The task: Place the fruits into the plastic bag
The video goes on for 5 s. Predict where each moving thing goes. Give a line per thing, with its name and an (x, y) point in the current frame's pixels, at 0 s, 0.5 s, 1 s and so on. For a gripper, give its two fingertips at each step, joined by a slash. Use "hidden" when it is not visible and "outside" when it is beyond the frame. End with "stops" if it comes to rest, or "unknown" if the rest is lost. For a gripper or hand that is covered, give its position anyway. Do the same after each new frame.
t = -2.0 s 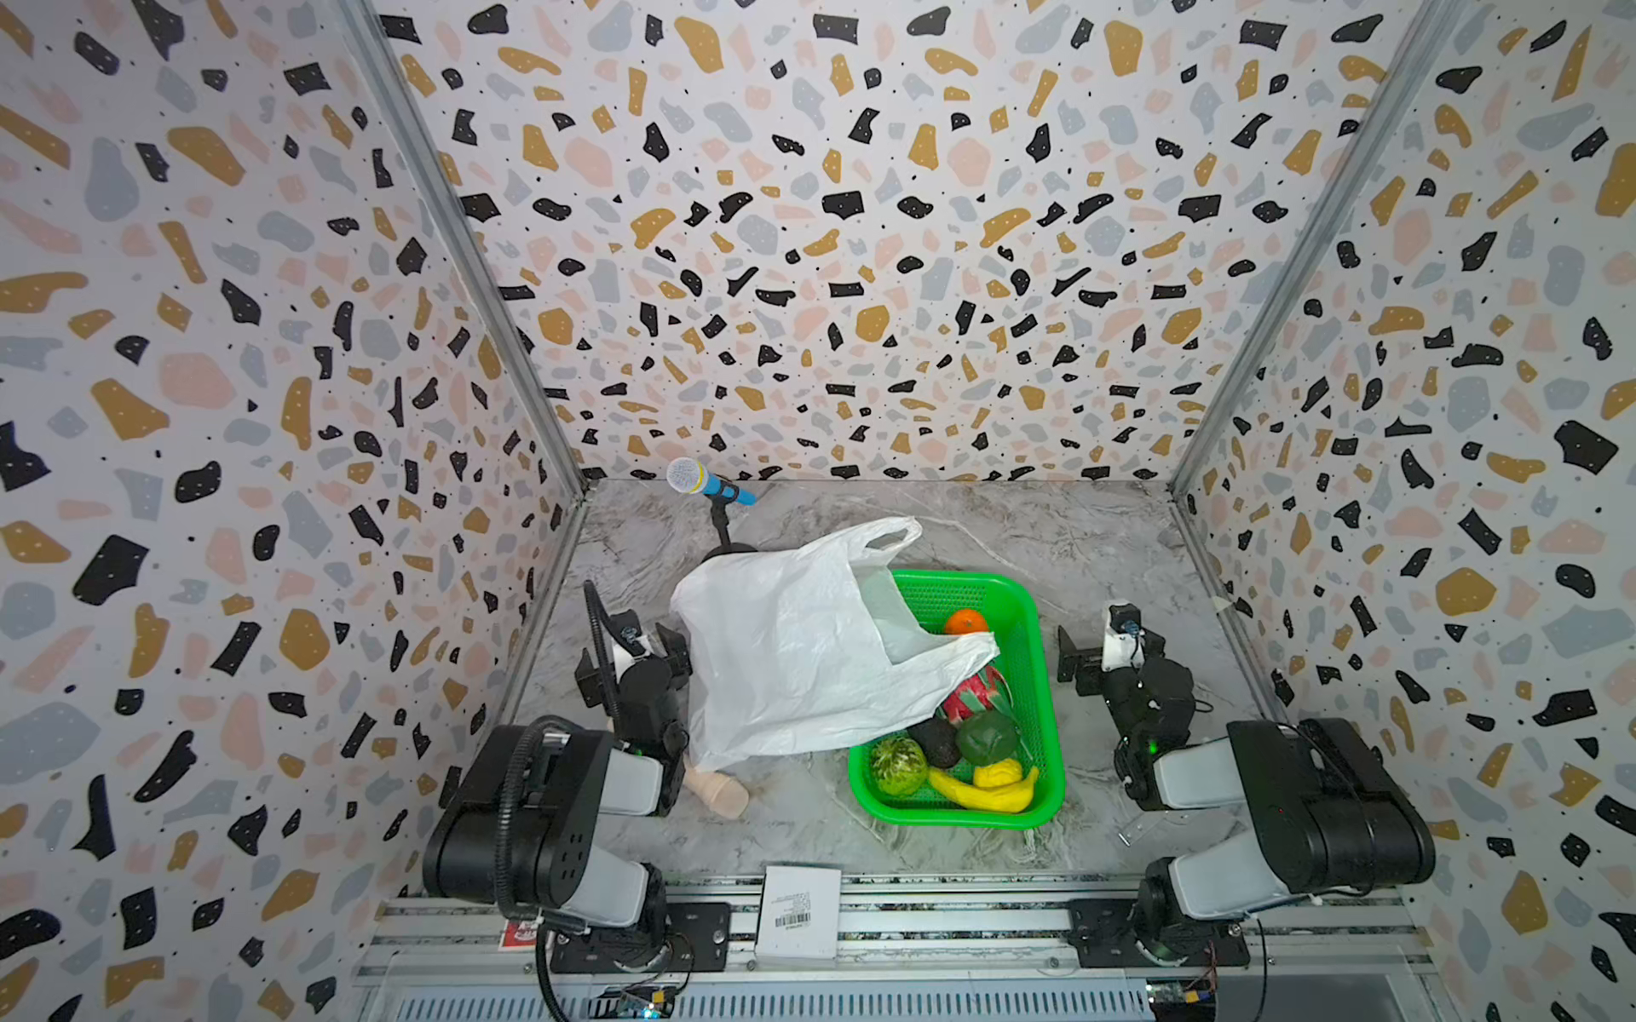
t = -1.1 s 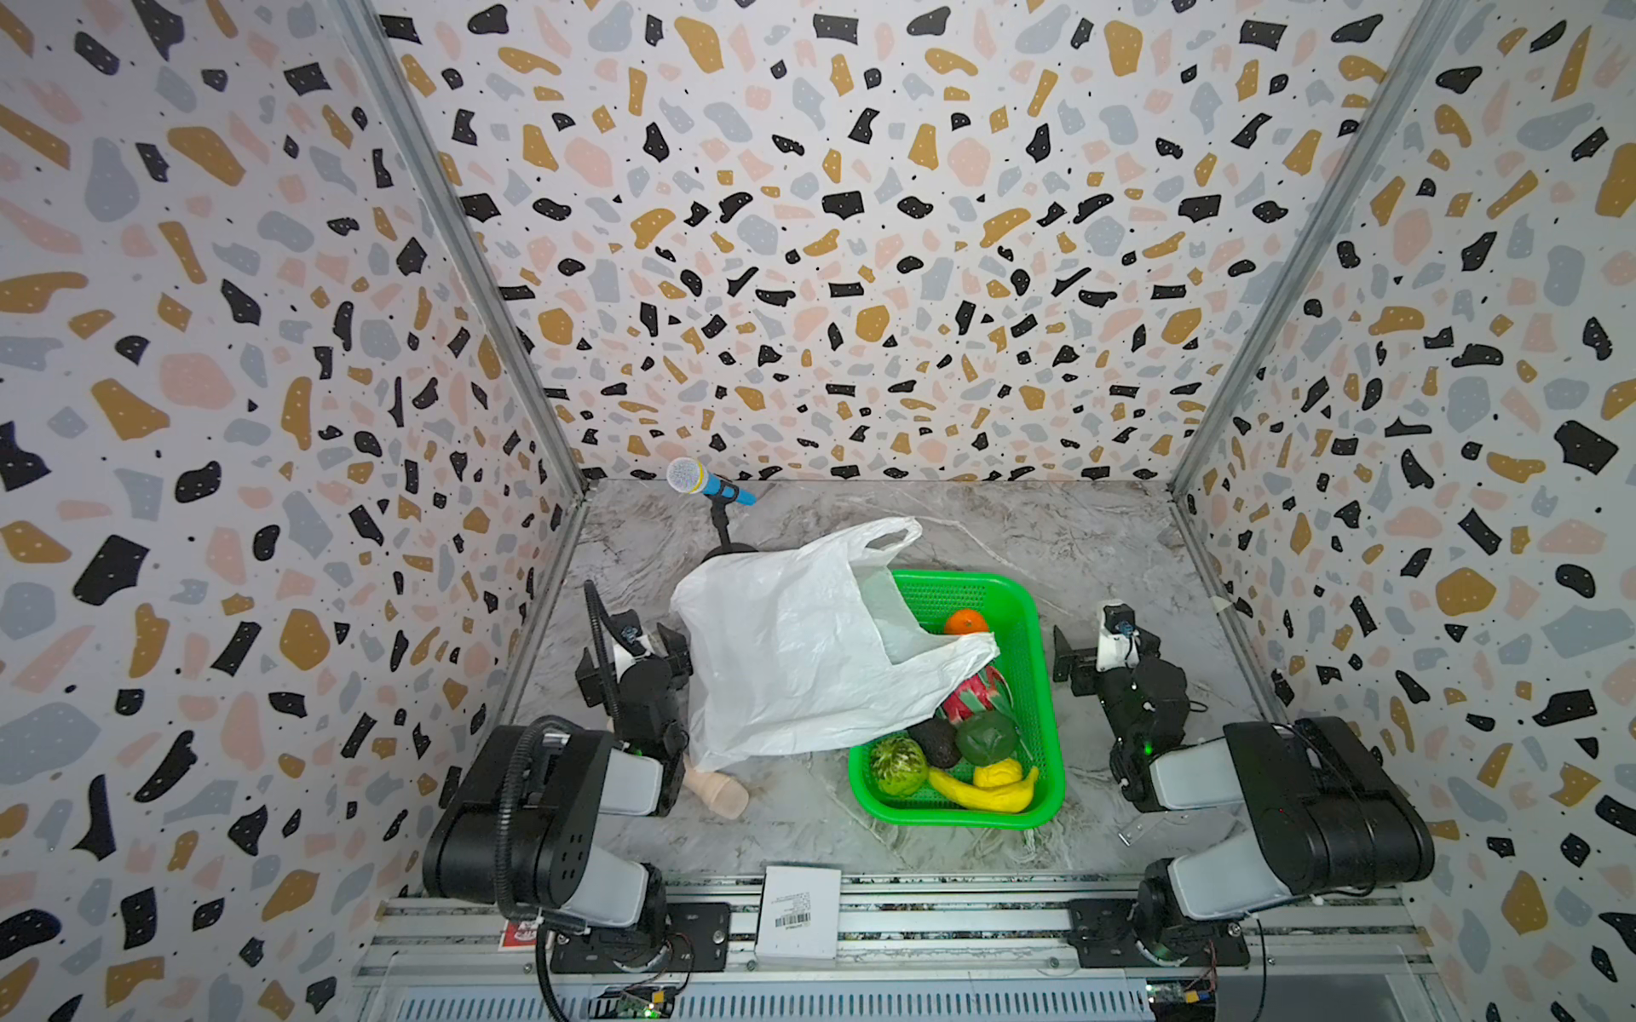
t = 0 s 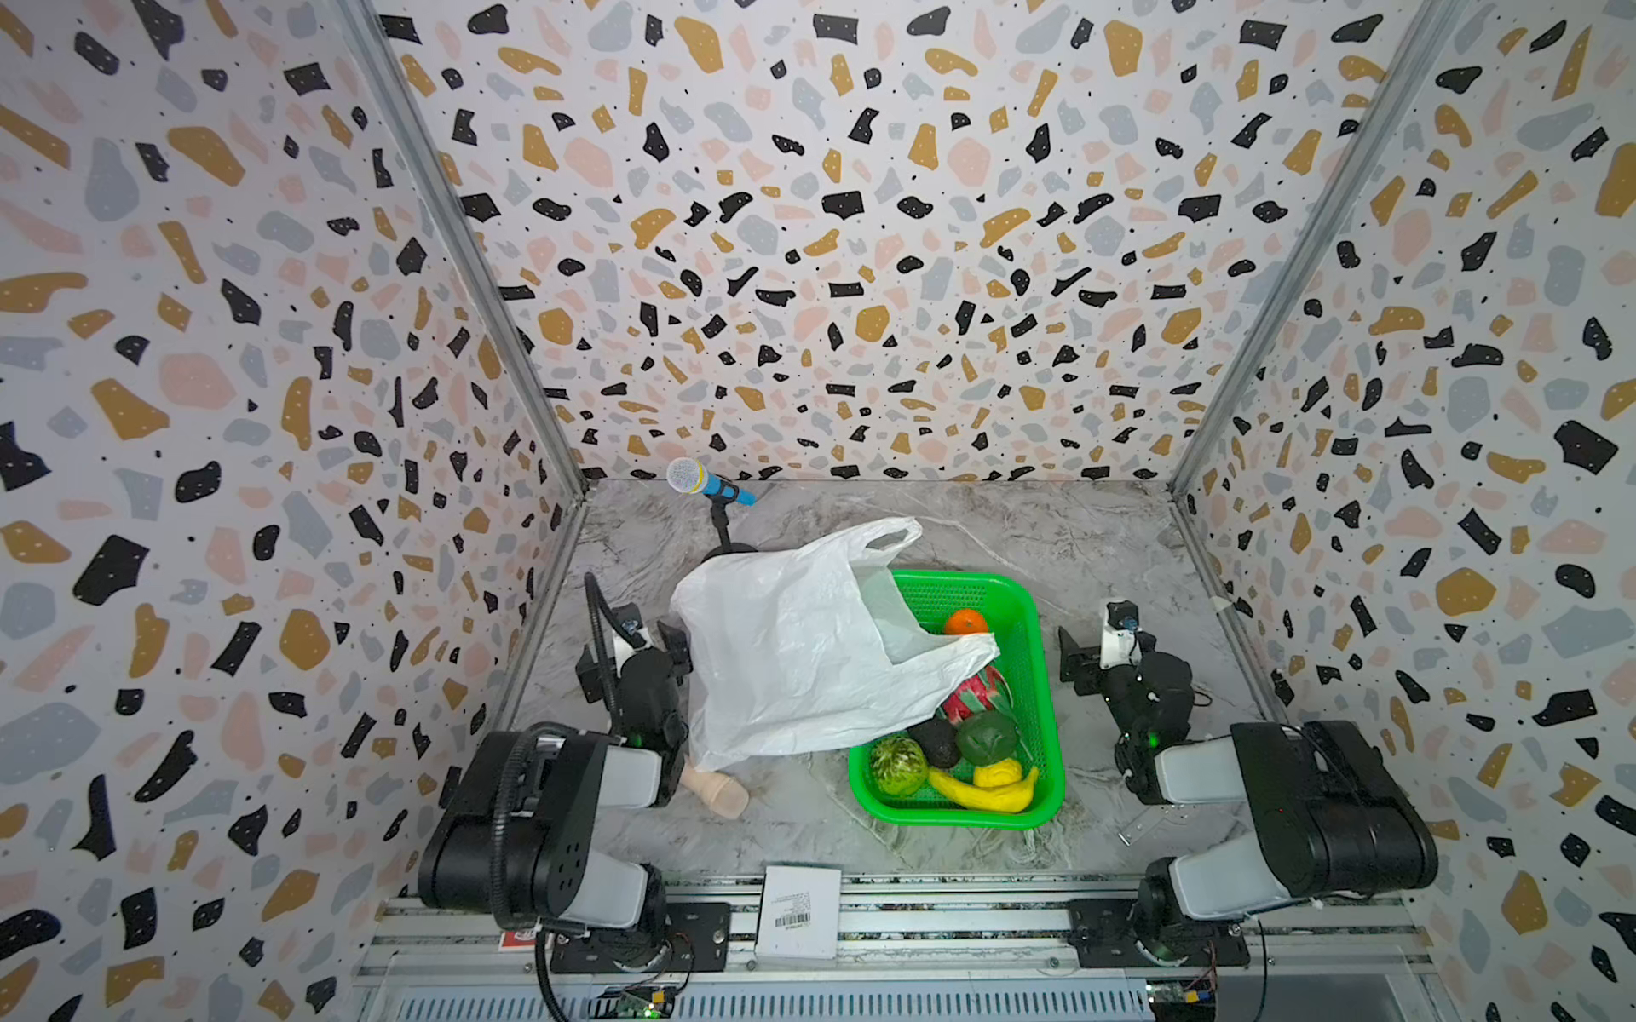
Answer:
white plastic bag: (805, 649) (805, 649) (805, 649) (805, 649) (804, 649) (801, 649) (815, 644) (848, 639) stops
robot's left gripper: (588, 642)/(652, 619) (581, 603)/(641, 565) (803, 548)/(869, 538) (825, 594)/(887, 602) (829, 588)/(883, 595) (823, 586)/(862, 589) (846, 582)/(846, 582) (855, 571)/(855, 571) (863, 568)/(863, 568) (865, 567)/(865, 567) (833, 559)/(872, 560)
robot's right gripper: (1066, 626)/(1118, 620) (1066, 579)/(1103, 584) (1045, 613)/(1078, 621) (1048, 619)/(1082, 625) (1041, 622)/(1076, 626) (1034, 625)/(1068, 627) (1024, 623)/(1057, 624) (1004, 574)/(1032, 563) (881, 662)/(900, 643) (866, 661)/(880, 652) (865, 652)/(865, 652)

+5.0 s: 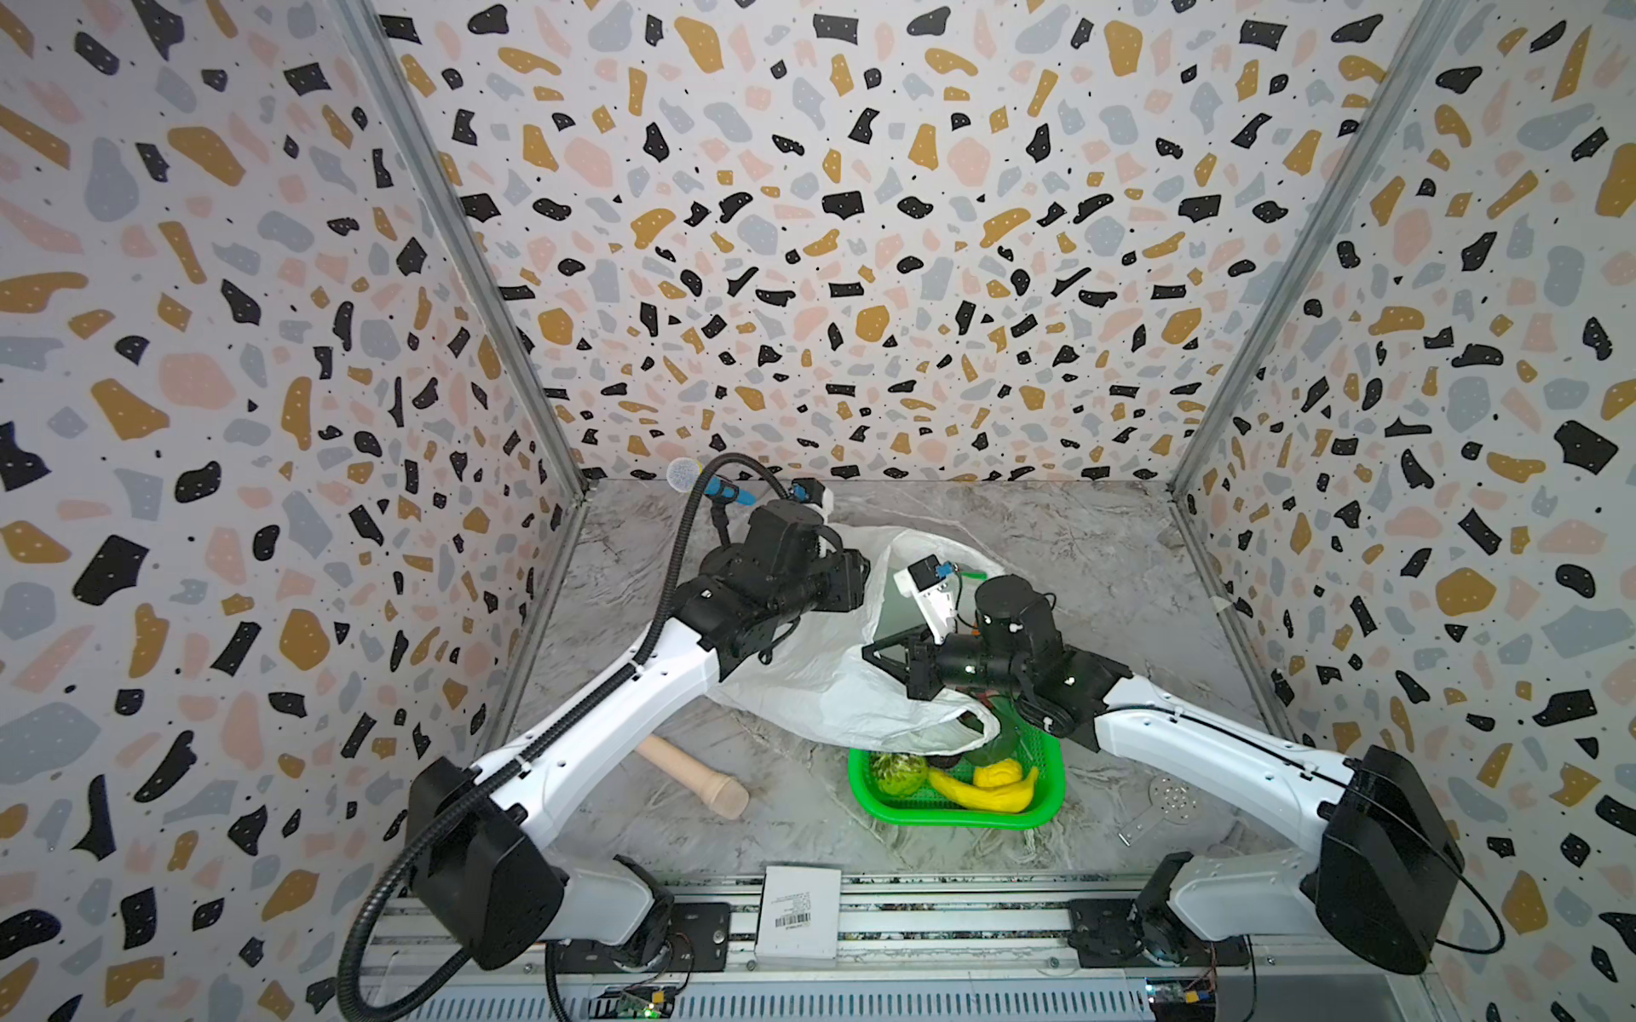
white plastic bag: (854, 641) (854, 641) (864, 644) (870, 646) (867, 636) (861, 623) (873, 616) (873, 616) (865, 614) (849, 613) (842, 607)
robot's left gripper: (834, 561)/(872, 561) (846, 578)/(893, 582) (857, 600)/(905, 608) (863, 612)/(894, 618) (873, 612)/(873, 612) (848, 580)/(848, 580) (855, 573)/(855, 573) (847, 571)/(847, 571) (810, 577)/(810, 577) (812, 569)/(812, 569) (806, 562)/(806, 562)
robot's right gripper: (865, 652)/(865, 652) (865, 654)/(865, 654) (866, 656)/(866, 656) (869, 664)/(869, 664) (881, 651)/(899, 639) (1028, 603)/(1058, 601) (969, 650)/(994, 652) (958, 643)/(958, 643) (981, 617)/(981, 617) (974, 601)/(1005, 602) (1044, 617)/(1084, 617)

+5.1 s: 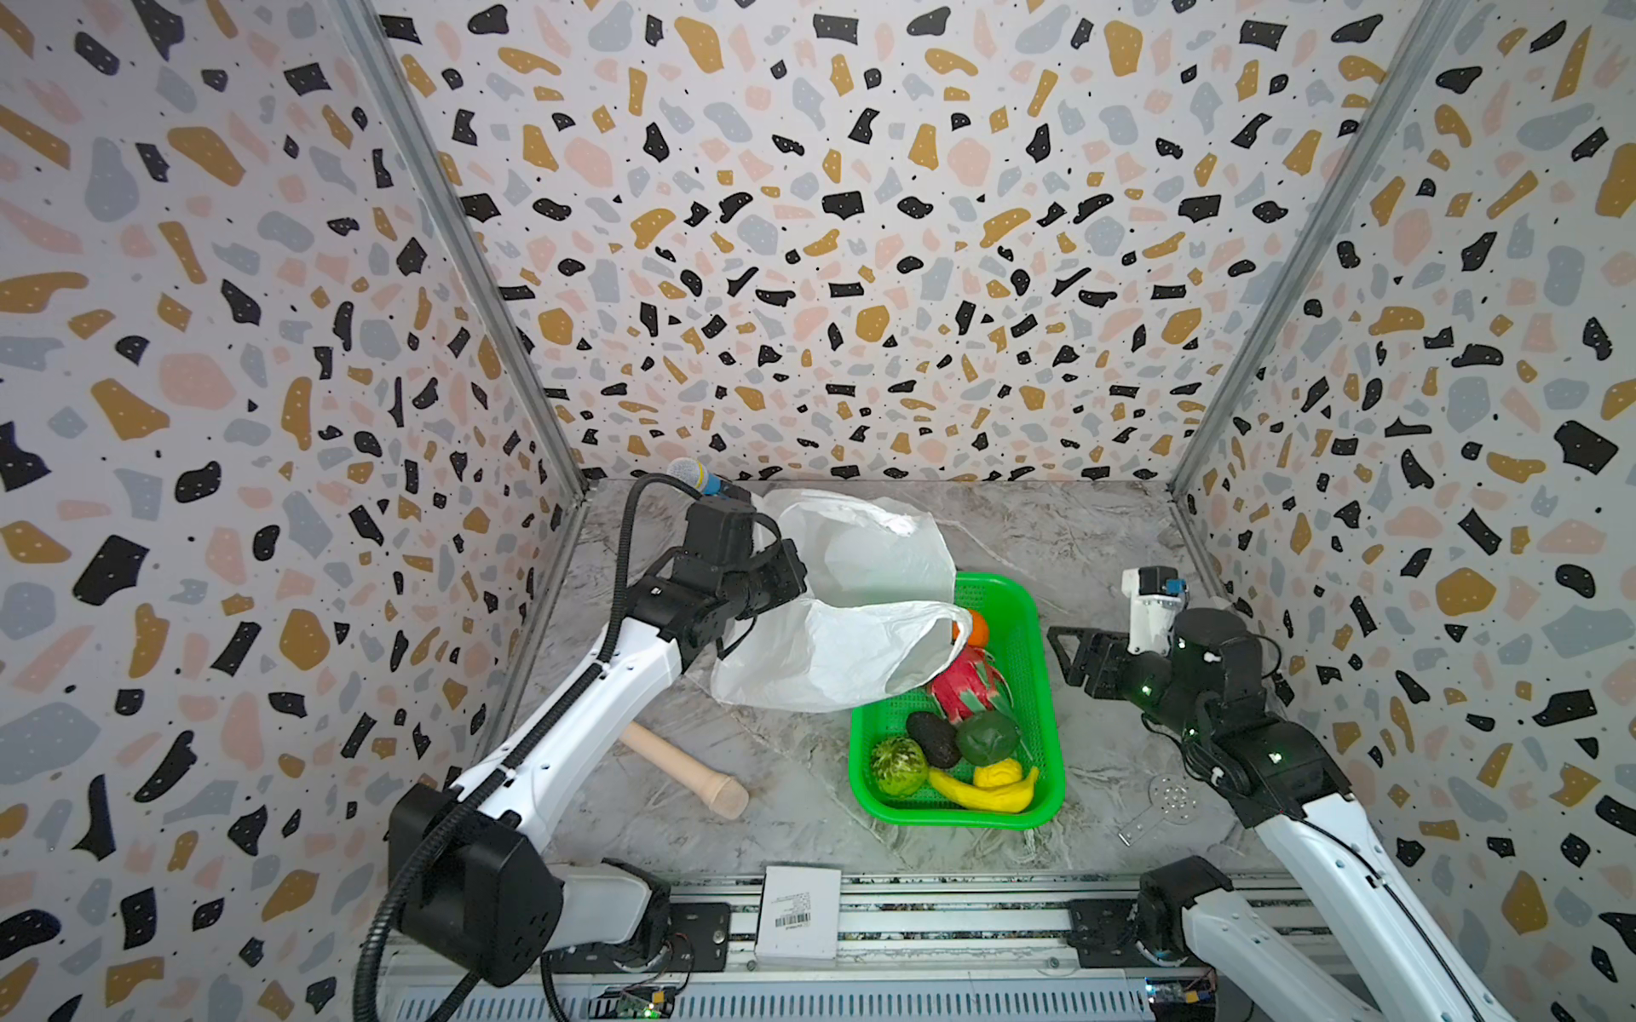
white plastic bag: (841, 606) (841, 606) (841, 606) (841, 606) (839, 610) (838, 613) (838, 614) (836, 621) (829, 634) stops
dark green round fruit: (987, 738) (987, 738) (987, 738) (986, 738) (982, 738) (974, 736) (996, 686) (981, 600) (856, 649) hidden hidden
robot's right gripper: (1049, 631)/(1090, 636) (1006, 705)/(1043, 710) (970, 728)/(1015, 725) (967, 724)/(1011, 722) (960, 736)/(1003, 732) (952, 736)/(986, 731) (994, 681)/(1028, 683) (954, 576)/(987, 572) (831, 628)/(866, 607) (908, 610)/(946, 601) (1015, 657)/(1047, 678)

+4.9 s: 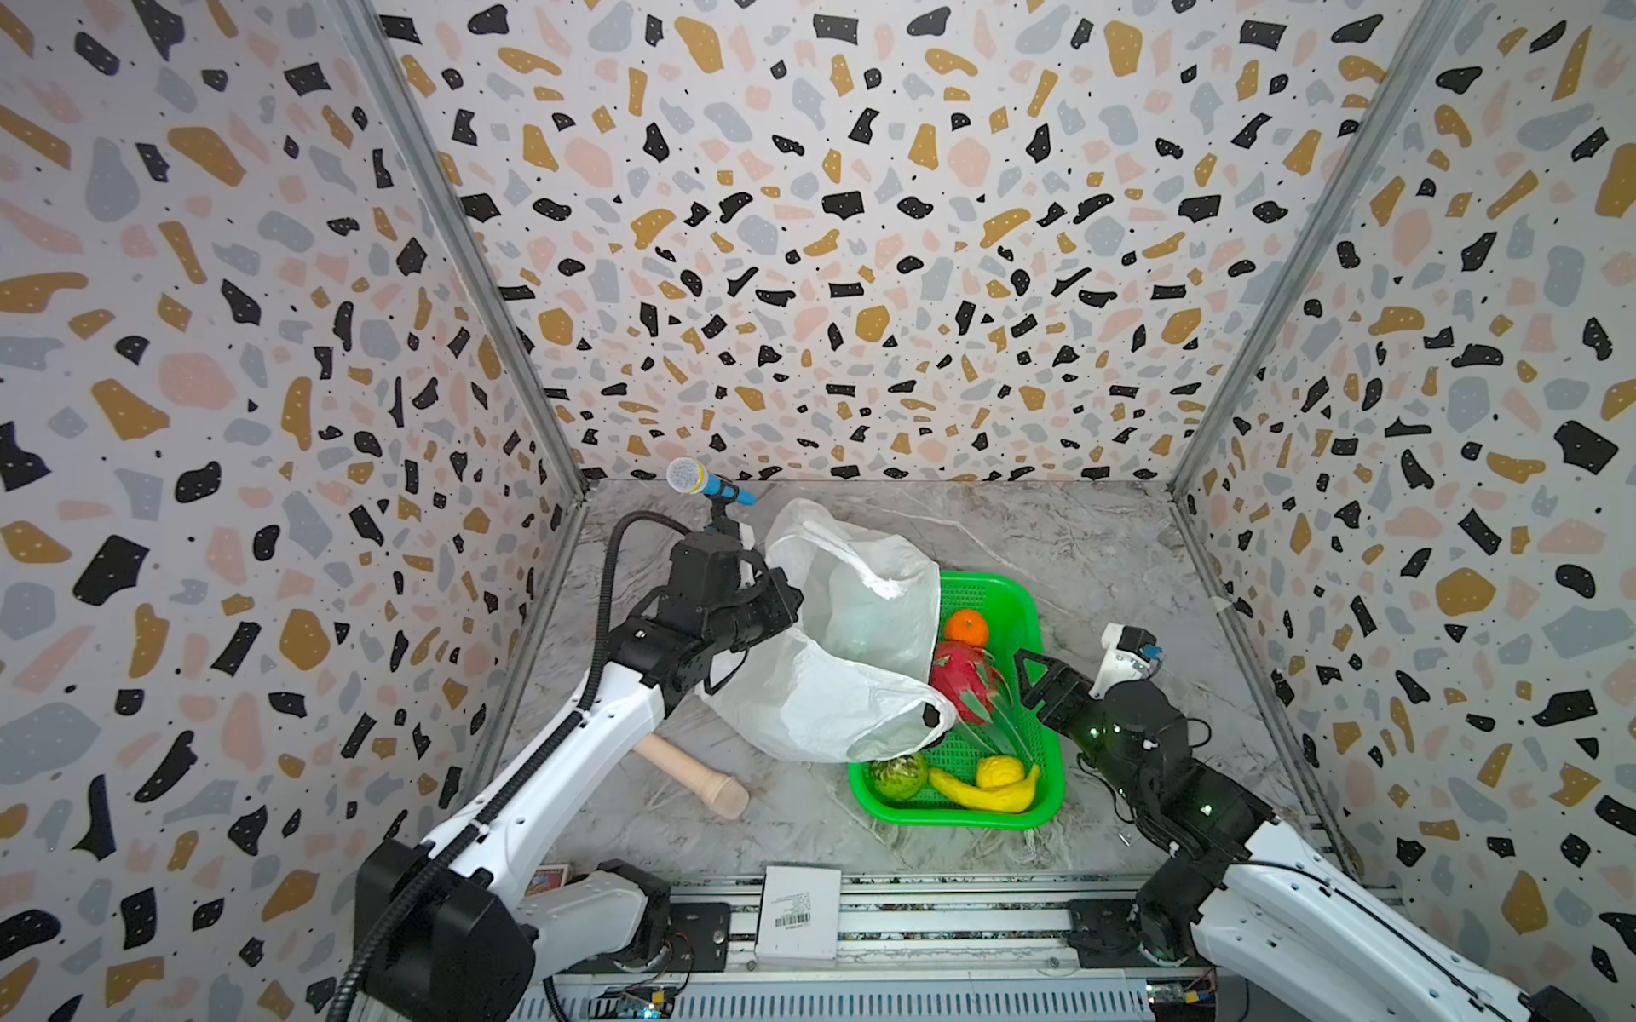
red dragon fruit: (964, 680) (964, 680) (961, 680) (956, 672) (964, 659) (979, 625) (901, 650) (860, 609) (841, 585) (826, 611) hidden
robot's right gripper: (1020, 654)/(1051, 674) (971, 660)/(1022, 672) (954, 666)/(1007, 667) (925, 683)/(976, 676) (942, 672)/(991, 666) (978, 631)/(1027, 618) (892, 693)/(928, 666) (858, 624)/(898, 603) (833, 603)/(870, 597) (811, 625)/(849, 632) (803, 617)/(848, 622)

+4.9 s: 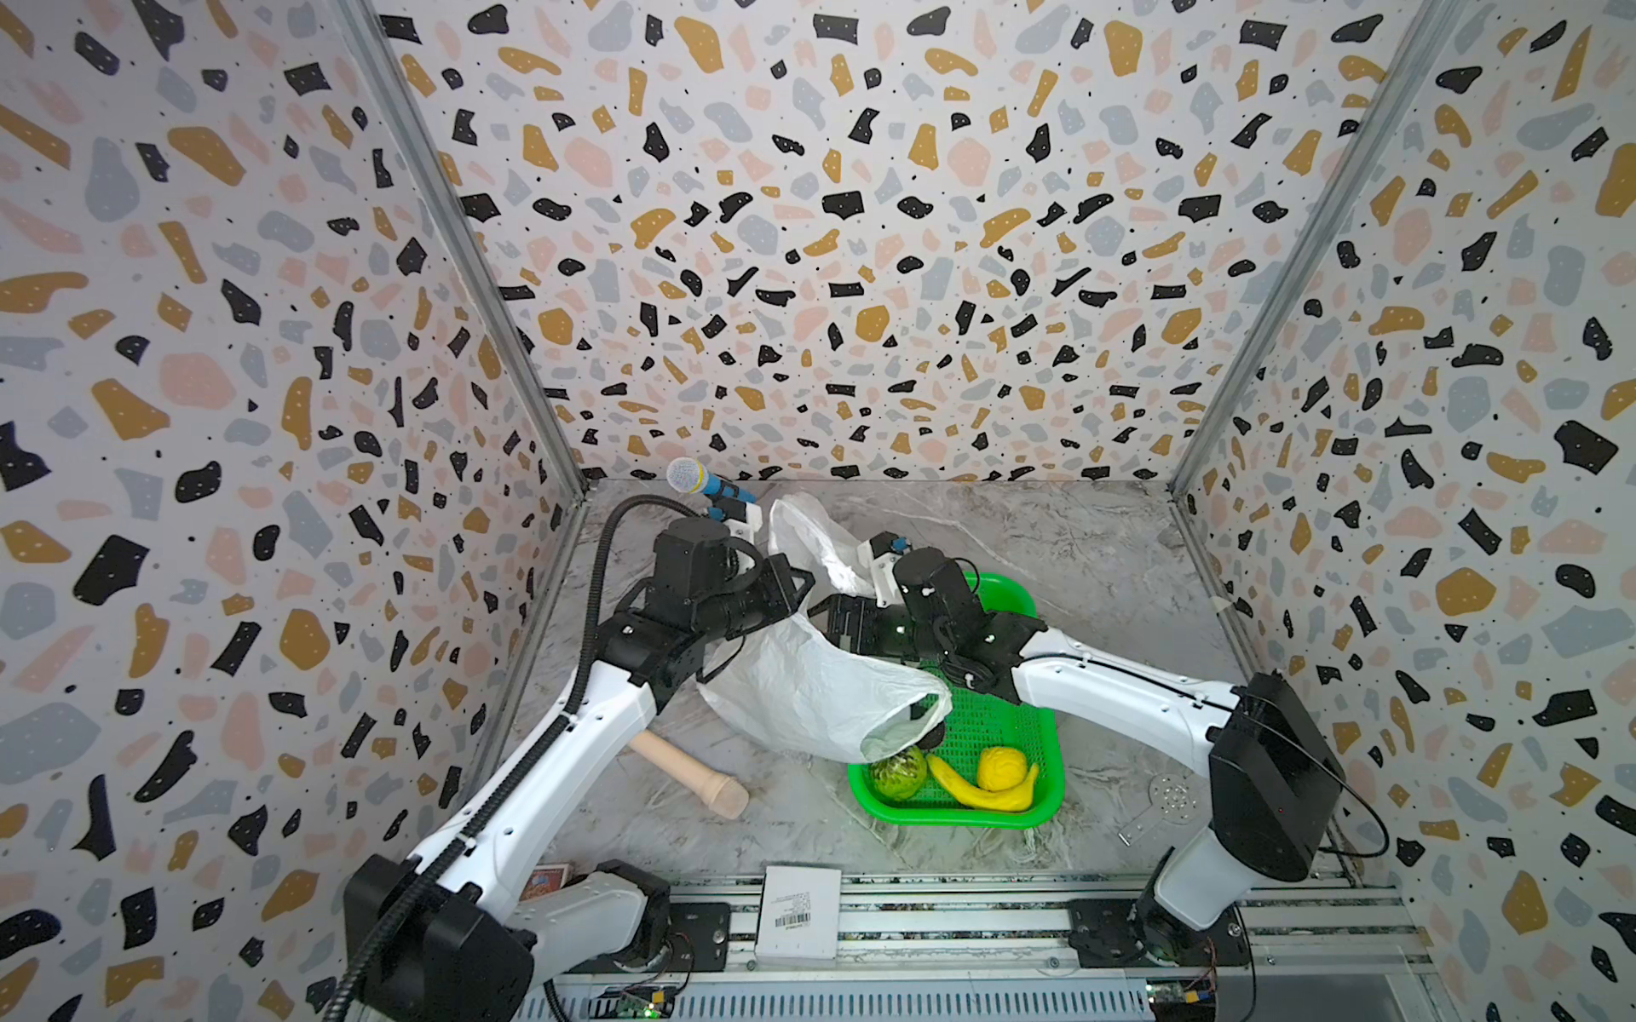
yellow lemon: (1002, 769) (1002, 764) (1002, 764) (1003, 765) (1005, 766) (998, 748) (964, 657) (857, 661) hidden hidden hidden
robot's right gripper: (802, 617)/(846, 623) (858, 592)/(907, 593) (982, 607)/(1034, 611) (962, 728)/(1017, 712) (964, 762)/(1013, 742) (972, 756)/(1004, 746) (950, 638)/(981, 631) (835, 616)/(875, 600) (881, 619)/(927, 600) (986, 642)/(1036, 652) (918, 713)/(970, 710)

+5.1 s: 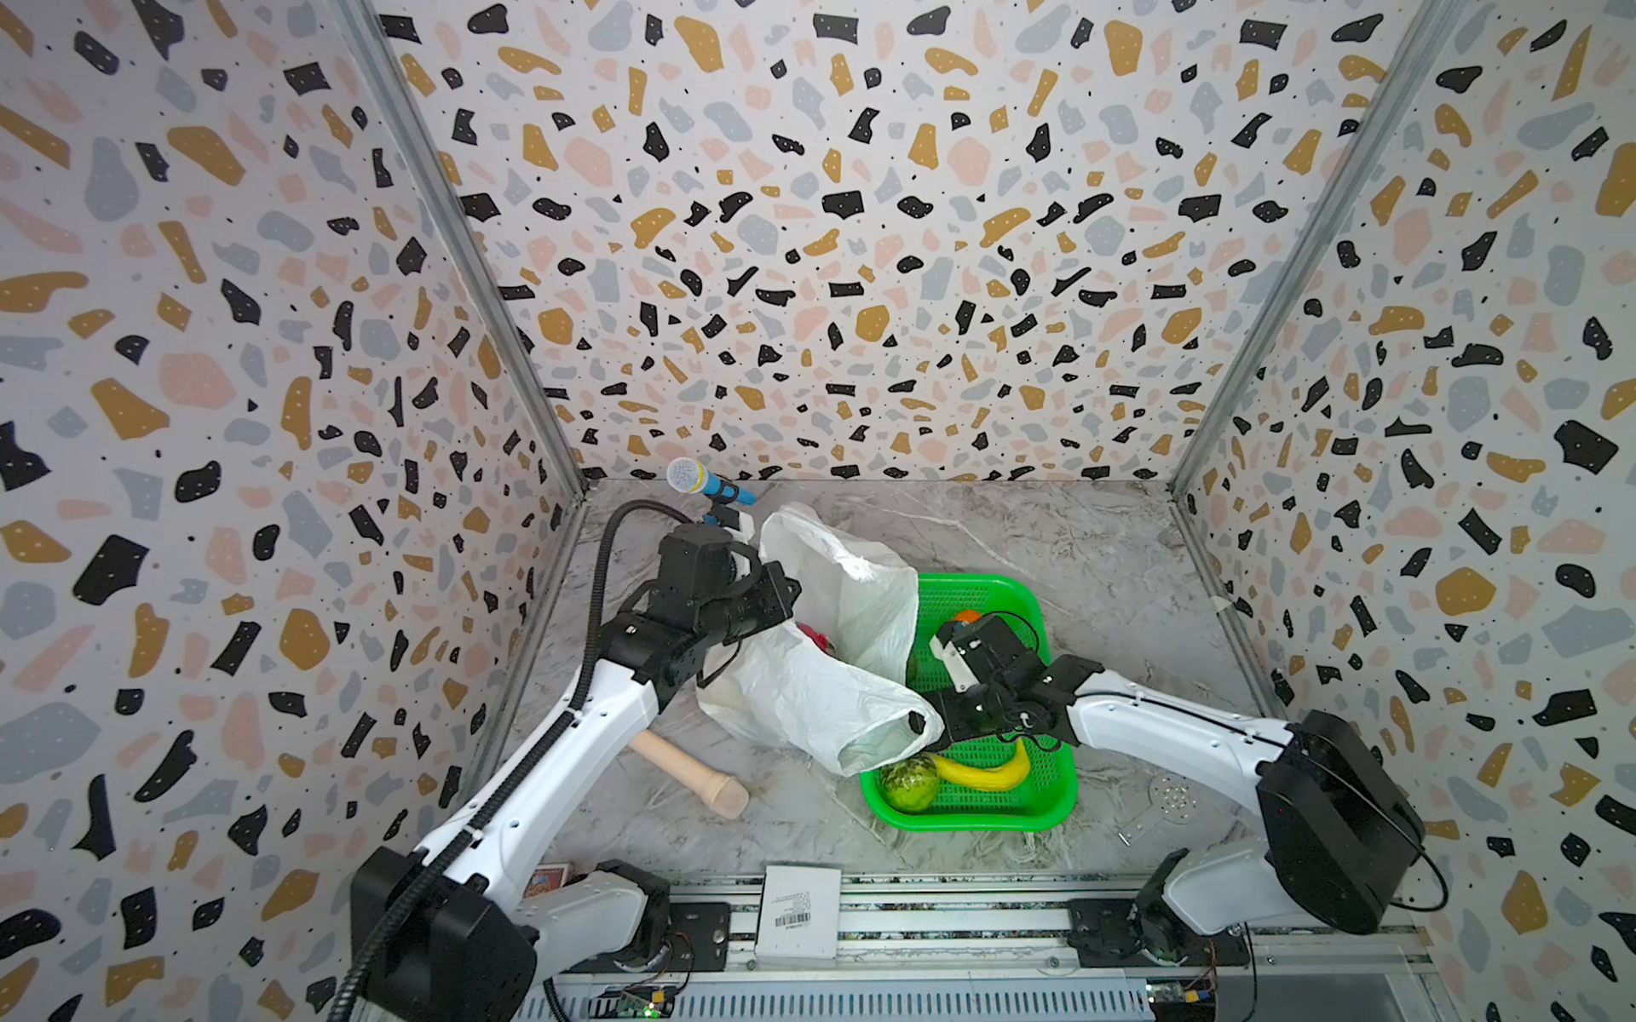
black avocado: (925, 731) (928, 728) (938, 713) (936, 716) (957, 677) (907, 658) (855, 663) (841, 662) stops
robot's right gripper: (903, 721)/(955, 713) (903, 731)/(958, 716) (918, 711)/(970, 703) (916, 714)/(945, 709) (944, 693)/(973, 692) (899, 646)/(925, 637) (878, 636)/(918, 620) (983, 630)/(1026, 637) (910, 780)/(946, 760) (902, 794)/(939, 770) (895, 767)/(938, 741)

